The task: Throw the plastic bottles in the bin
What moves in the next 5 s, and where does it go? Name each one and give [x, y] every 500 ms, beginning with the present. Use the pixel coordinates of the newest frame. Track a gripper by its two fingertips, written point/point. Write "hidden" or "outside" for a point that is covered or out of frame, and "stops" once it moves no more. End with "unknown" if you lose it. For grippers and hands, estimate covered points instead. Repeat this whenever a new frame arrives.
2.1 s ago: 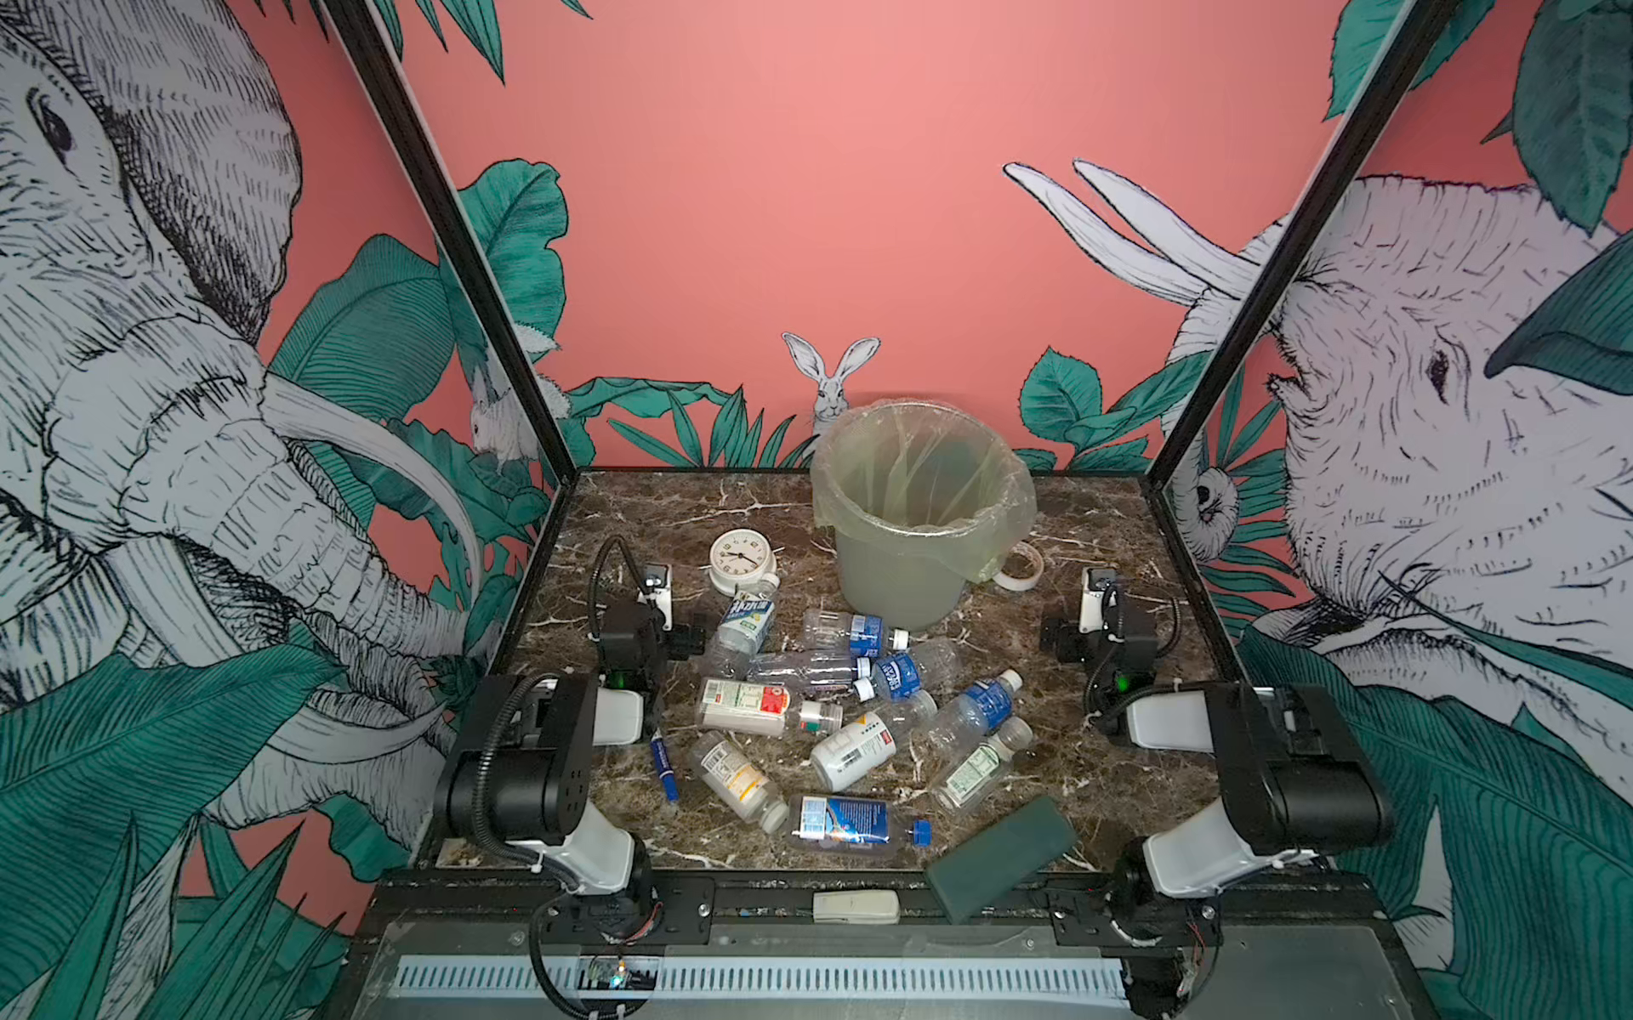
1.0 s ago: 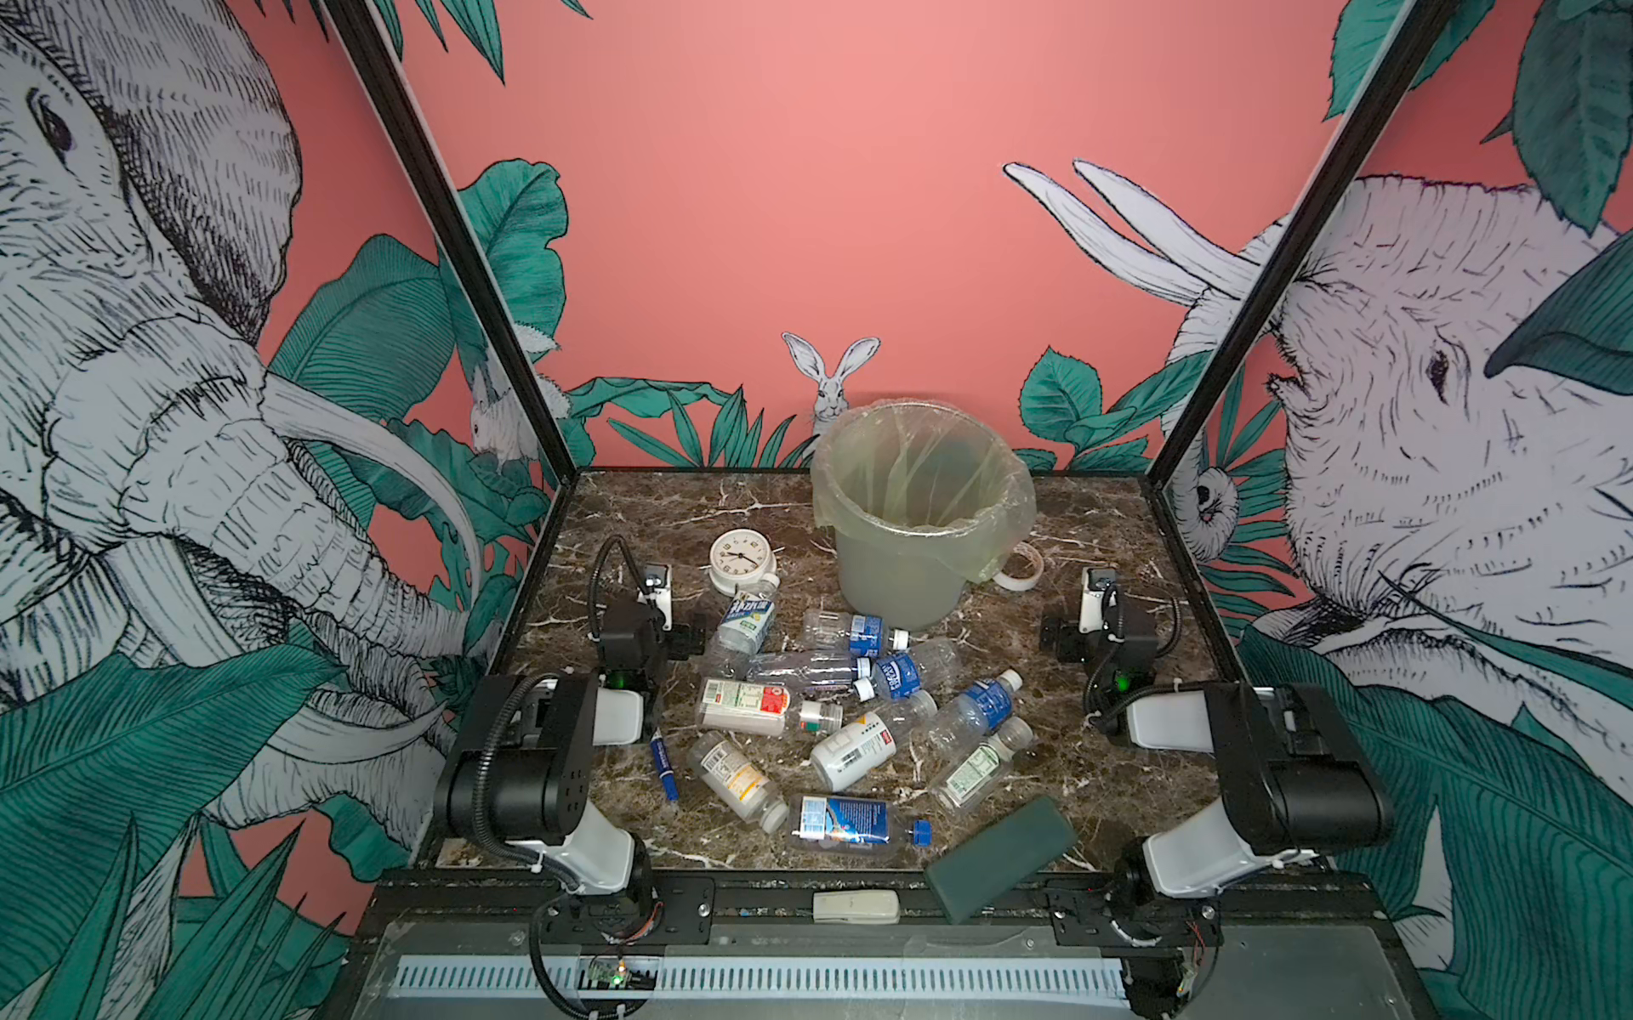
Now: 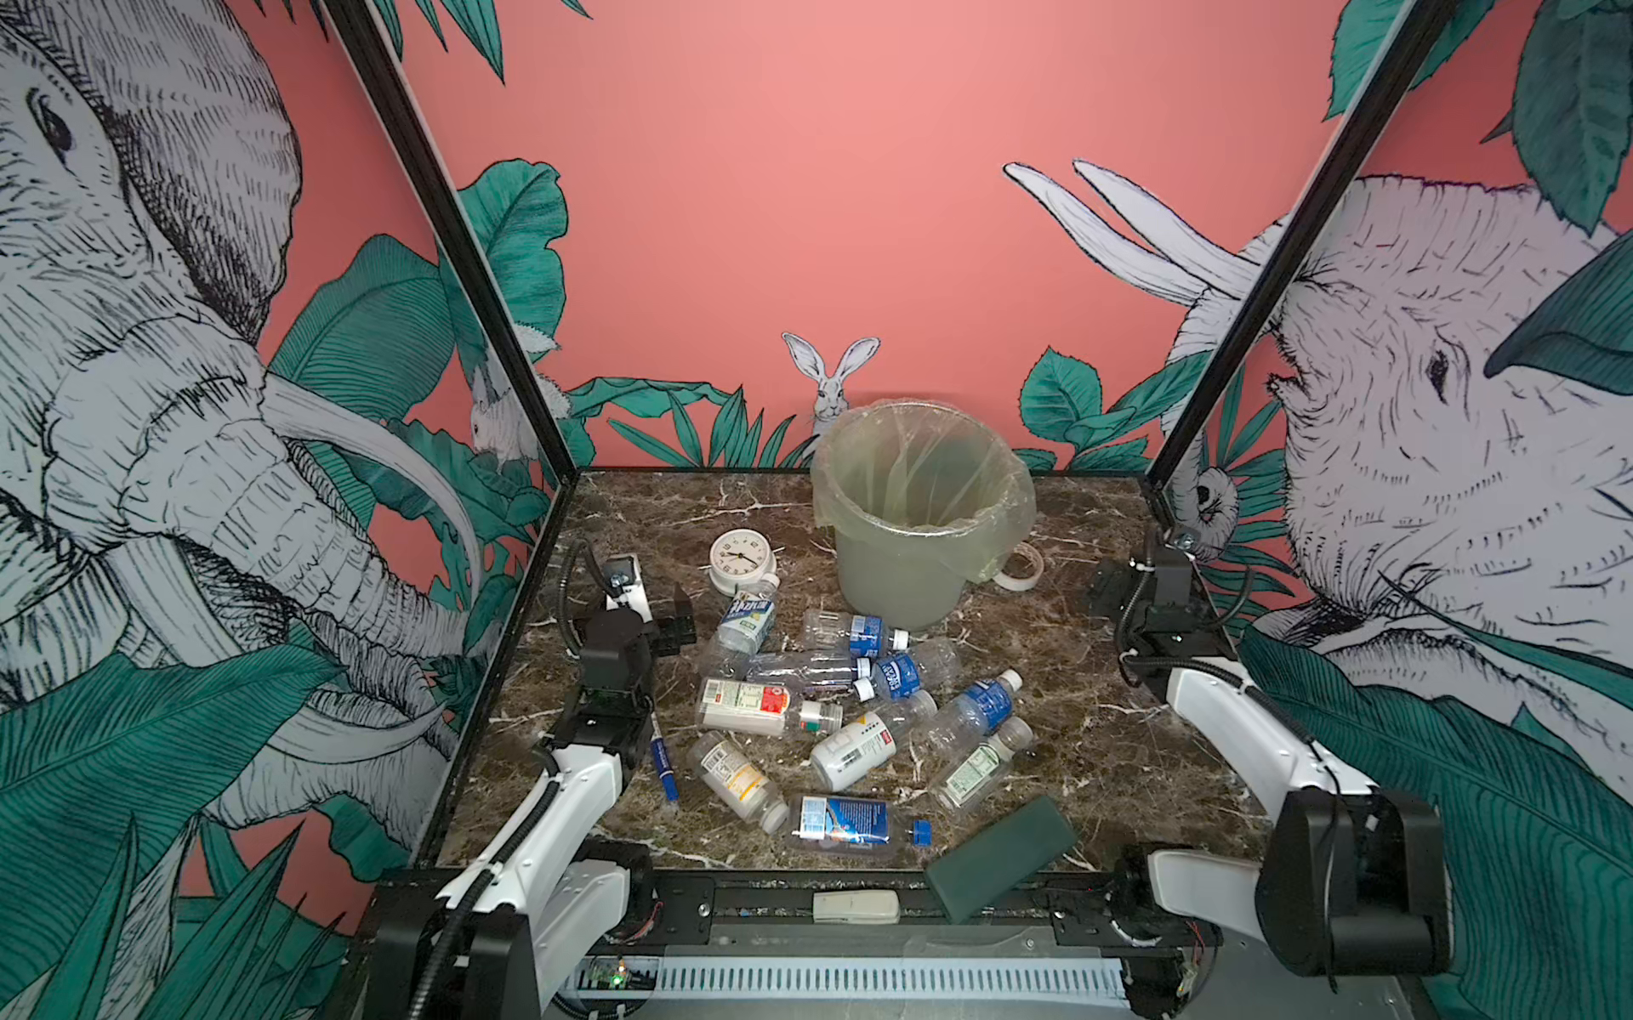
blue-capped water bottle: [860, 821] [860, 821] [860, 821] [860, 821] [860, 821] [860, 821] [860, 821] [860, 821] [860, 809] [833, 753] [795, 668]
left gripper: [681, 592]/[694, 637] [761, 649]/[758, 692] [830, 710]/[806, 757] [875, 778]/[837, 824] [876, 792]/[843, 843] [877, 806]/[848, 863] [874, 812]/[850, 870] [868, 813]/[850, 870] [863, 803]/[854, 857] [830, 752]/[833, 802] [780, 679]/[796, 719]
right gripper: [1102, 569]/[1090, 607] [1078, 591]/[1067, 632] [1059, 626]/[1051, 668] [1051, 645]/[1044, 688] [1050, 649]/[1042, 692] [1049, 652]/[1041, 695] [1048, 654]/[1040, 697] [1046, 655]/[1039, 699] [1046, 655]/[1038, 699] [1040, 654]/[1033, 698] [1033, 652]/[1028, 696]

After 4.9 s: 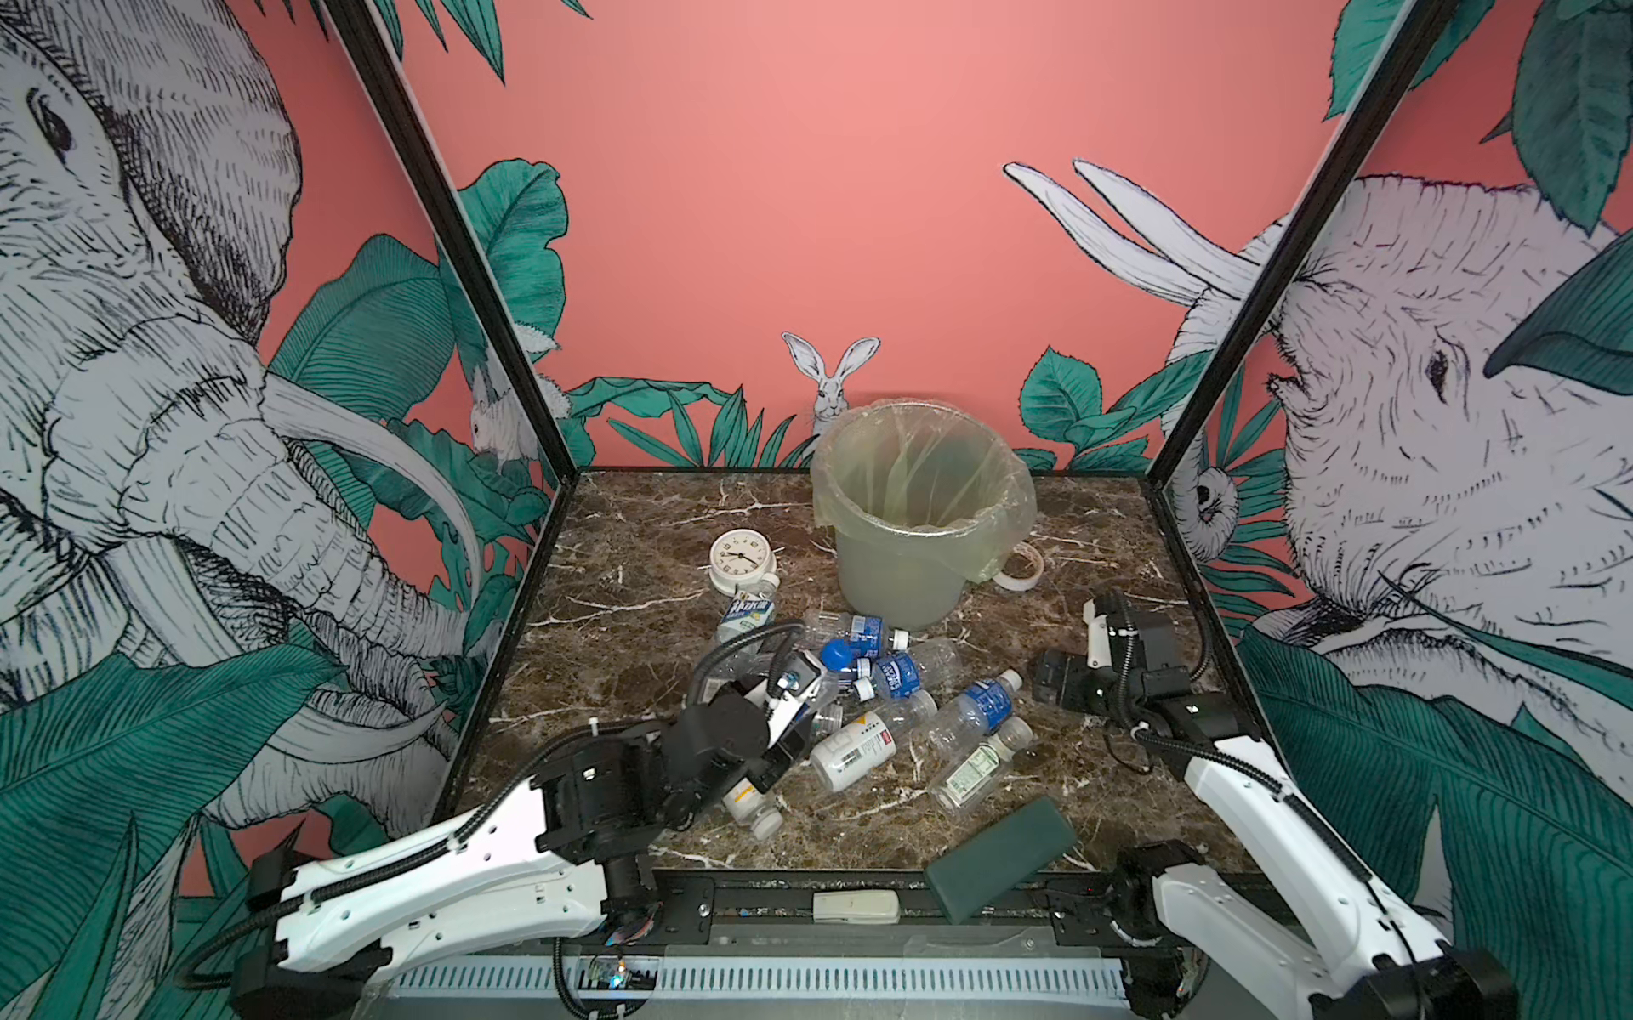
blue-capped water bottle: [801, 694] [798, 545] [885, 360] hidden hidden hidden hidden hidden hidden hidden hidden
left gripper: [788, 699]/[804, 739] [777, 575]/[797, 613] [864, 399]/[882, 439] [861, 417]/[840, 479] [831, 498]/[808, 555] [805, 600]/[782, 650] [866, 705]/[844, 752] [878, 725]/[867, 775] [865, 726]/[878, 775] [862, 731]/[884, 773] [850, 730]/[867, 773]
right gripper: [1033, 653]/[1028, 696] [1031, 650]/[1026, 696] [1028, 652]/[1024, 698] [1015, 663]/[1015, 709] [990, 677]/[993, 726] [976, 685]/[979, 736] [968, 680]/[973, 731] [977, 679]/[982, 730] [990, 681]/[993, 732] stops

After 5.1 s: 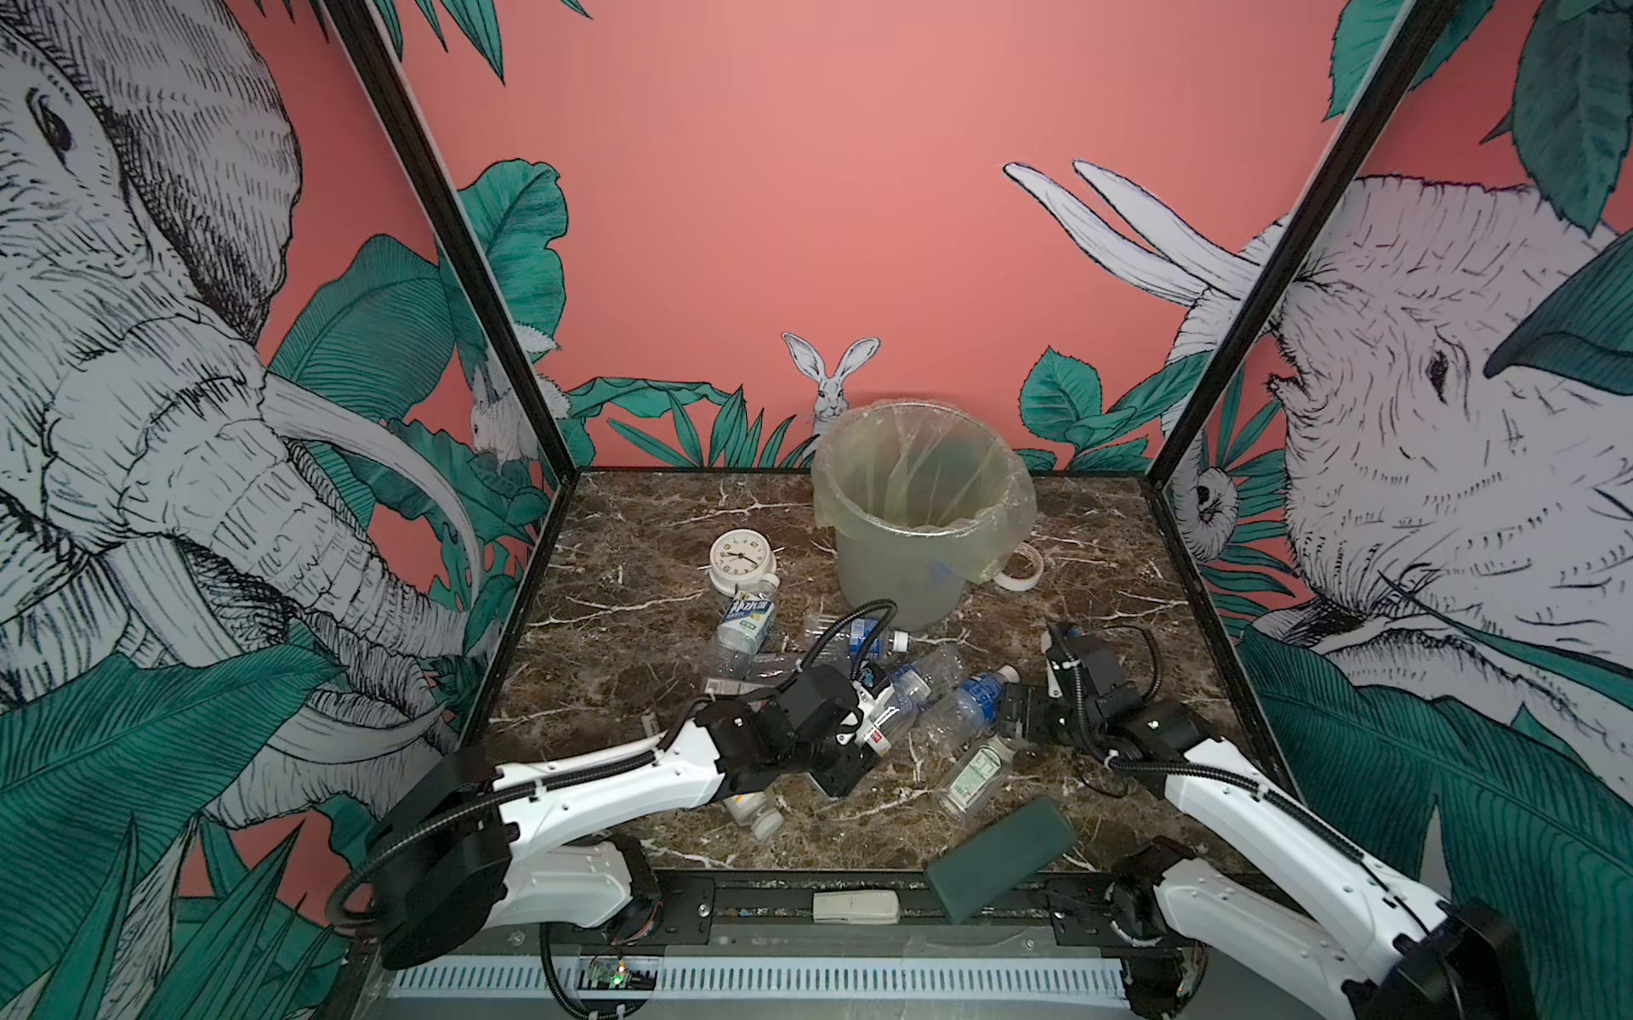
white-label bottle: [870, 727] [841, 682] [825, 606] [864, 485] [906, 502] hidden hidden hidden hidden hidden hidden
left gripper: [847, 729]/[862, 773] [813, 703]/[838, 739] [797, 640]/[827, 670] [856, 477]/[863, 513] [907, 428]/[877, 483] [849, 494]/[821, 550] [793, 563]/[777, 608] [743, 586]/[735, 630] [714, 594]/[709, 635] [702, 617]/[704, 653] [695, 622]/[700, 658]
right gripper: [1003, 683]/[1003, 737] [995, 673]/[996, 726] [985, 661]/[987, 712] [993, 654]/[993, 705] [999, 656]/[999, 708] [980, 665]/[983, 718] [927, 679]/[940, 727] [840, 688]/[867, 729] [760, 706]/[788, 745] [748, 694]/[768, 739] [748, 694]/[762, 741]

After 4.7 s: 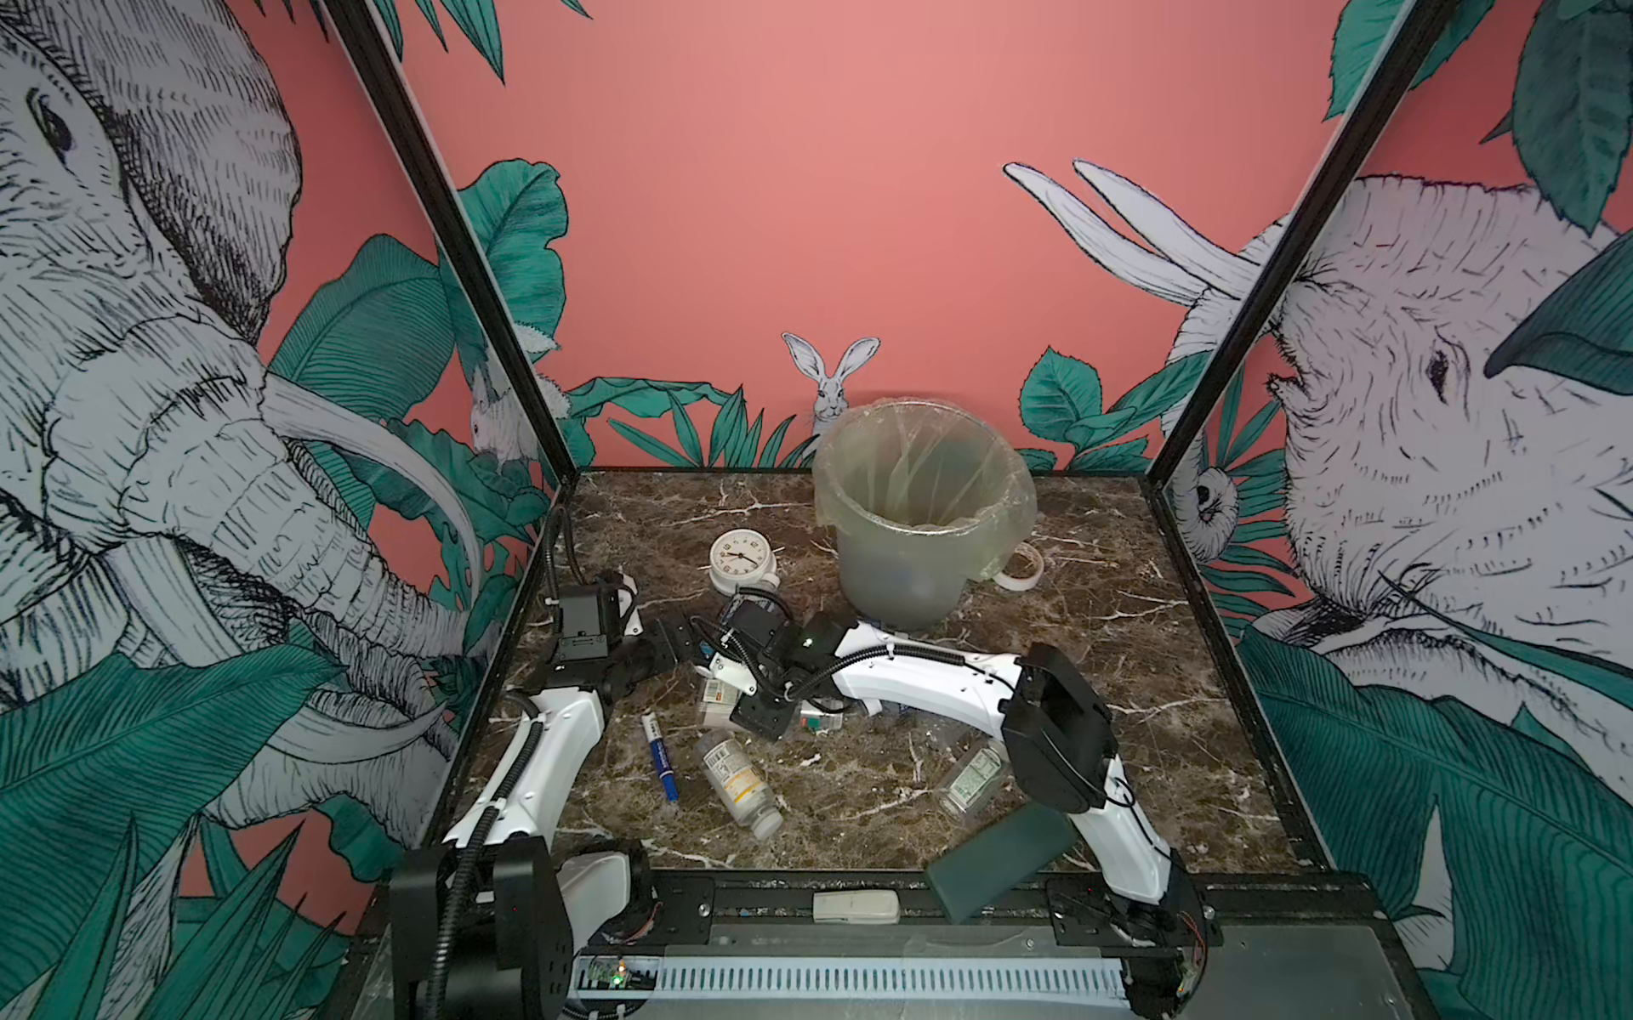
red-and-white label bottle: [766, 709] [766, 709] [766, 711] [775, 719] [801, 711] [867, 681] [941, 627] [950, 485] [932, 440] hidden [919, 515]
left gripper: [697, 620]/[702, 655] [694, 624]/[699, 660] [692, 628]/[697, 664] [698, 631]/[702, 666] [713, 632]/[714, 666] [739, 629]/[736, 666] [751, 621]/[746, 664] [753, 617]/[748, 663] [753, 614]/[748, 659] [757, 594]/[754, 640] [768, 593]/[763, 637]
right gripper: [748, 694]/[766, 739] [748, 694]/[760, 742] [750, 694]/[754, 745] [766, 697]/[761, 746] [805, 694]/[794, 738] [885, 678]/[869, 715] [958, 630]/[928, 651] [966, 488]/[927, 496] [911, 407]/[906, 447] [940, 479]/[954, 537] [964, 556]/[979, 610]

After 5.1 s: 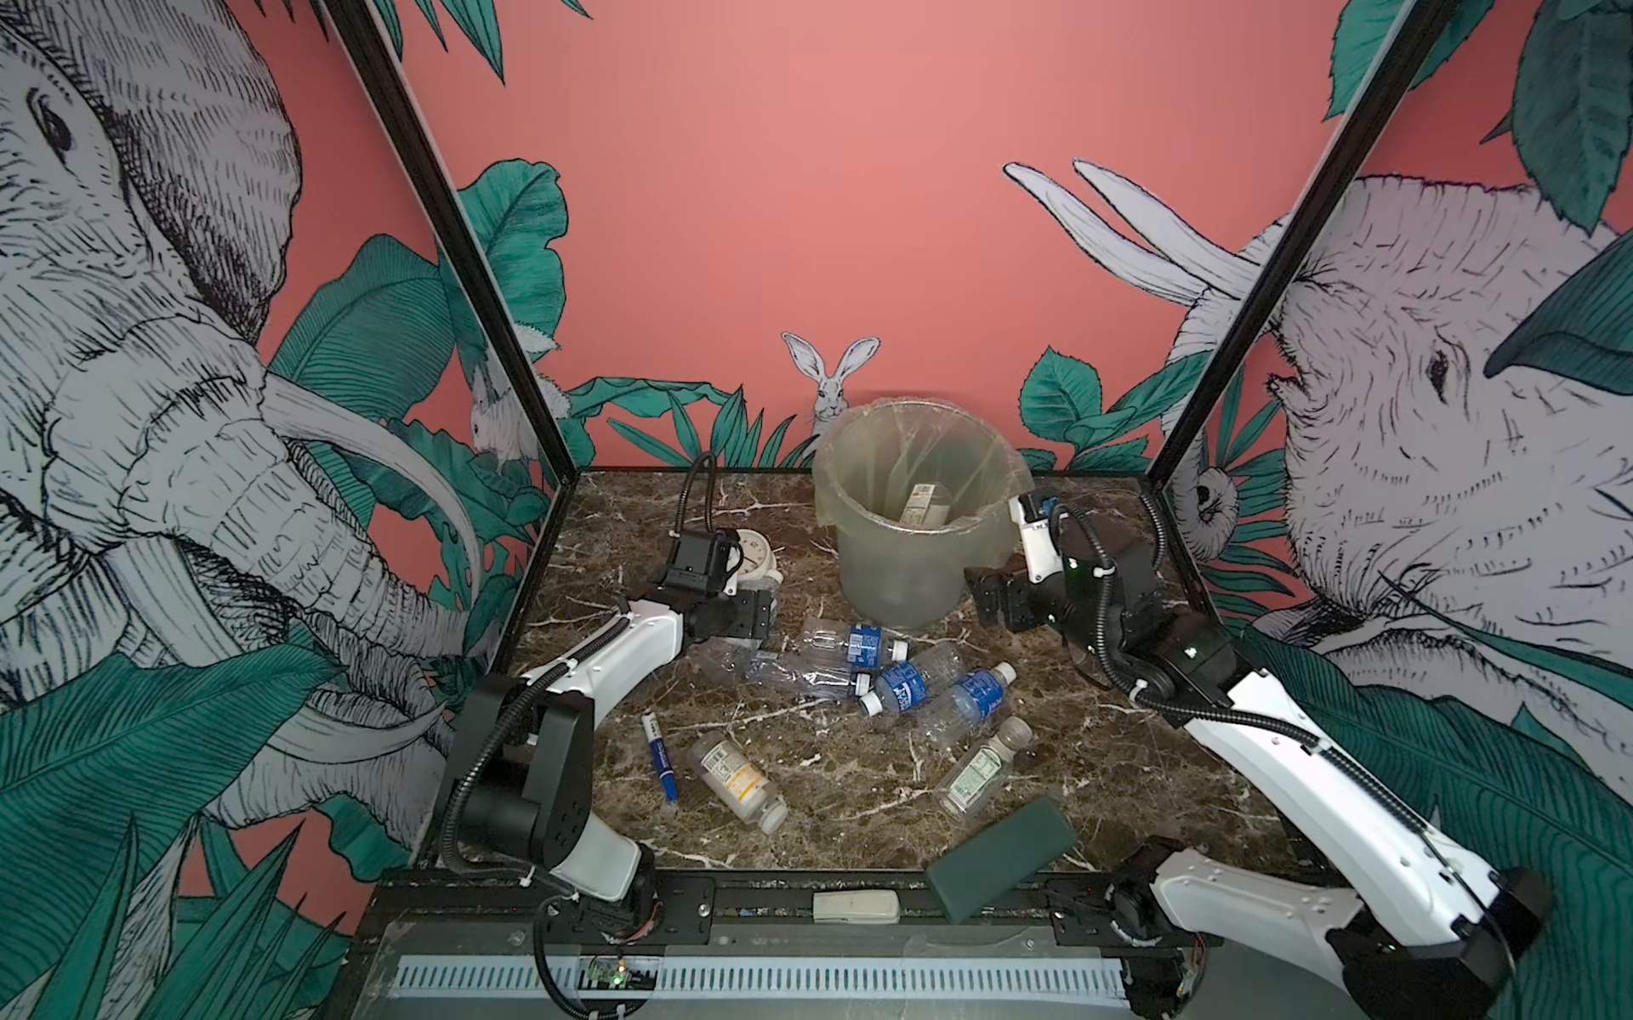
blue-green label bottle: [748, 622] [748, 622] [748, 622] [750, 615] [743, 584] [735, 533] [816, 357] [898, 501] hidden hidden hidden
left gripper: [771, 594]/[766, 637] [772, 600]/[765, 642] [751, 609]/[764, 641] [735, 612]/[763, 632] [717, 607]/[750, 622] [712, 561]/[750, 574] [793, 398]/[834, 408] [890, 398]/[873, 444] [857, 480]/[829, 533] [821, 561]/[800, 612] [817, 589]/[796, 639]
right gripper: [967, 571]/[982, 625] [972, 595]/[987, 648] [970, 602]/[986, 655] [970, 607]/[985, 660] [970, 620]/[987, 671] [967, 622]/[985, 673] [972, 622]/[987, 673] [979, 627]/[994, 678] [971, 634]/[986, 687] [967, 672]/[980, 724] [964, 698]/[976, 749]

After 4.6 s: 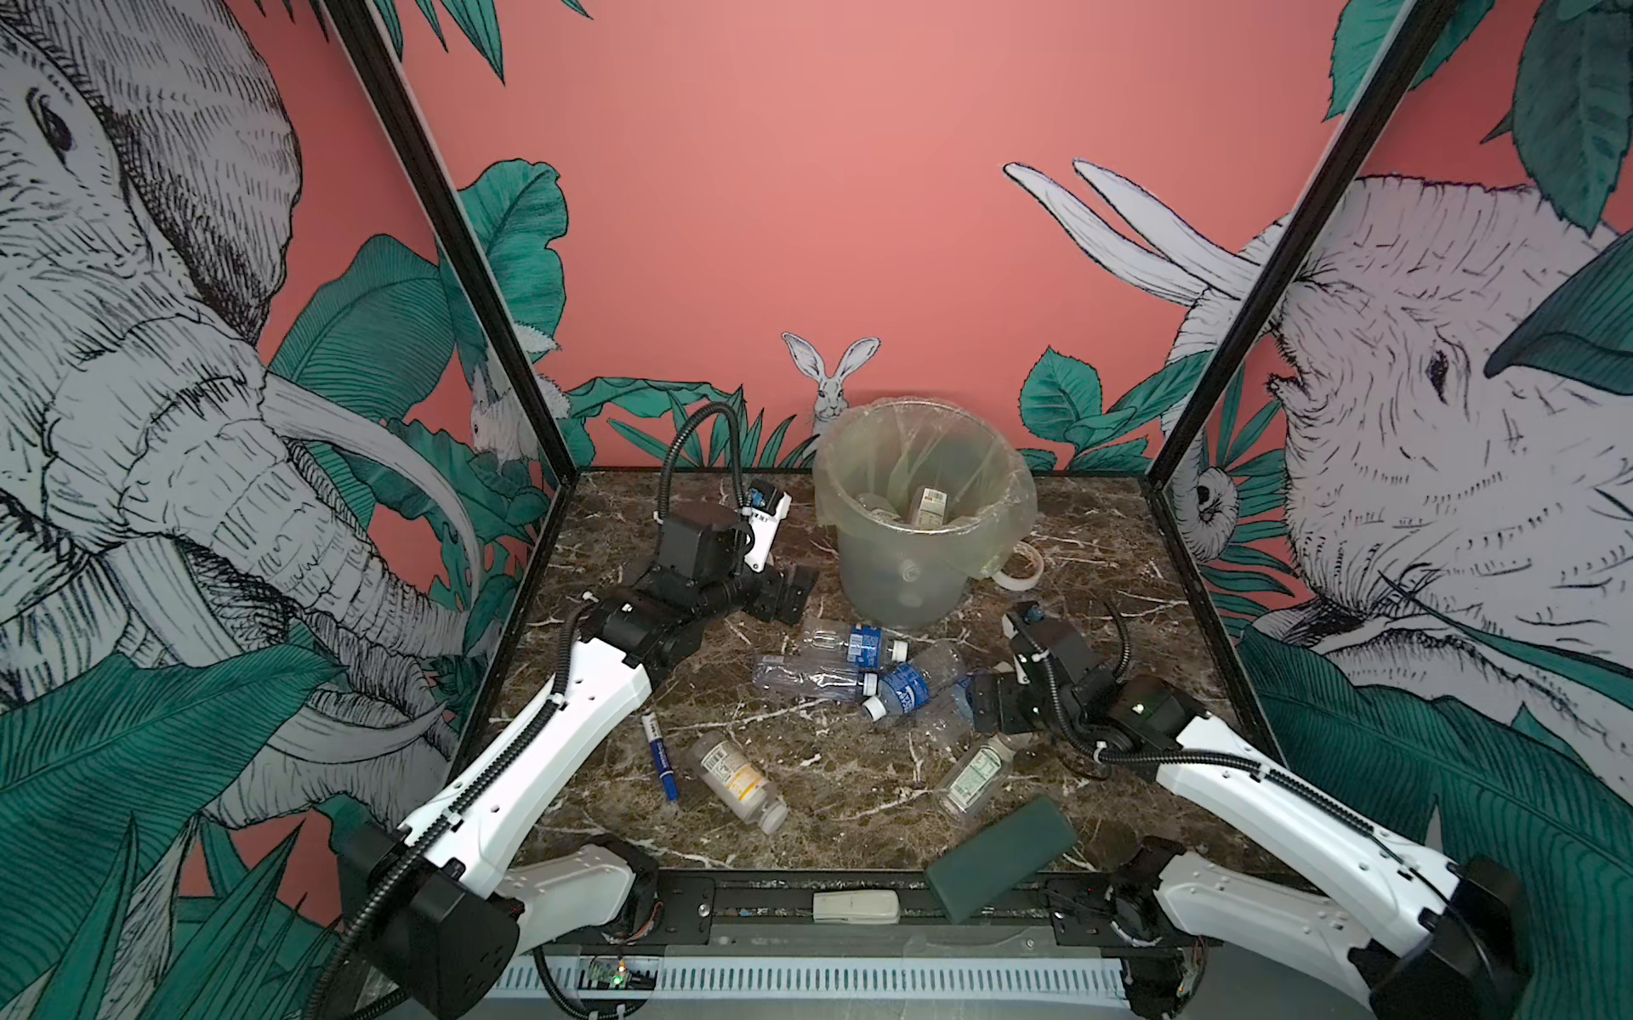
pale green label bottle: [985, 768] [983, 765] [981, 763] [981, 762] [985, 760] [989, 758] [1003, 740] [1019, 704] [1023, 670] [1010, 620] [969, 561]
left gripper: [816, 571]/[796, 622] [818, 591]/[796, 641] [819, 612]/[796, 660] [820, 621]/[797, 669] [822, 625]/[799, 672] [824, 629]/[801, 675] [826, 630]/[801, 676] [825, 632]/[799, 678] [820, 632]/[797, 680] [814, 637]/[792, 683] [807, 642]/[788, 689]
right gripper: [967, 678]/[980, 729] [964, 701]/[976, 752] [961, 723]/[971, 774] [960, 734]/[973, 783] [962, 740]/[984, 783] [964, 746]/[995, 783] [979, 742]/[1015, 768] [996, 721]/[1032, 740] [1000, 698]/[1040, 712] [989, 634]/[1025, 653] [955, 525]/[979, 562]

